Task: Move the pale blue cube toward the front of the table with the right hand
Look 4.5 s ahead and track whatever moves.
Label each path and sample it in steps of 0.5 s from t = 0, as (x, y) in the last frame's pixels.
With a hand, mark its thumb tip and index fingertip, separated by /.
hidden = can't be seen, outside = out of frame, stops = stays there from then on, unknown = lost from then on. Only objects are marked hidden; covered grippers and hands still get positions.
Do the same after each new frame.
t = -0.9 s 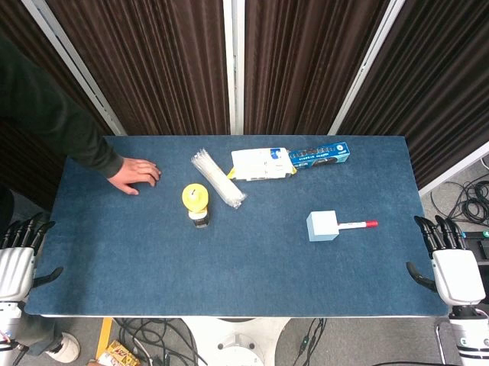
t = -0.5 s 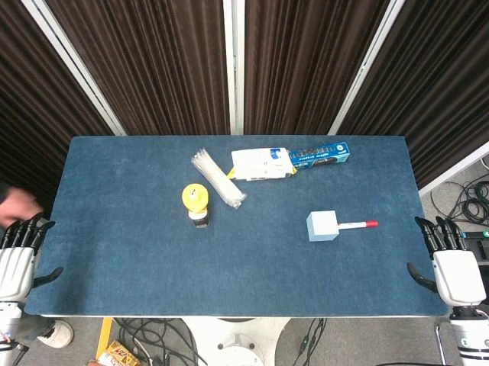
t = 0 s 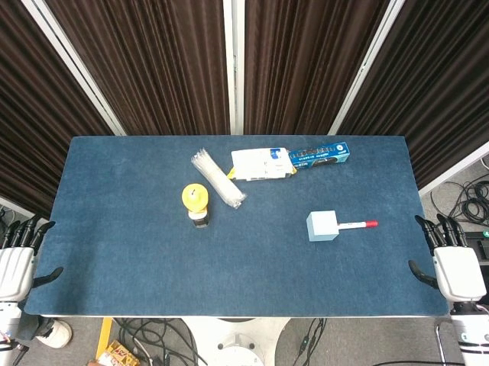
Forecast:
pale blue cube: (322, 226) (322, 226) (322, 226) (322, 226) (321, 226) (306, 229) (265, 243) (253, 260) (227, 275) (226, 276)
white marker with red cap: (356, 225) (356, 225) (356, 225) (355, 224) (353, 222) (338, 222) (292, 228) (284, 245) (261, 256) (276, 247)
right robot hand: (410, 261)/(416, 216) (383, 240)/(379, 212) (364, 232)/(360, 212) (361, 231)/(357, 213) (362, 228)/(359, 212) (346, 227)/(342, 212) (300, 231)/(293, 216) (293, 247)/(283, 231) (271, 254)/(259, 239) (288, 237)/(276, 221)

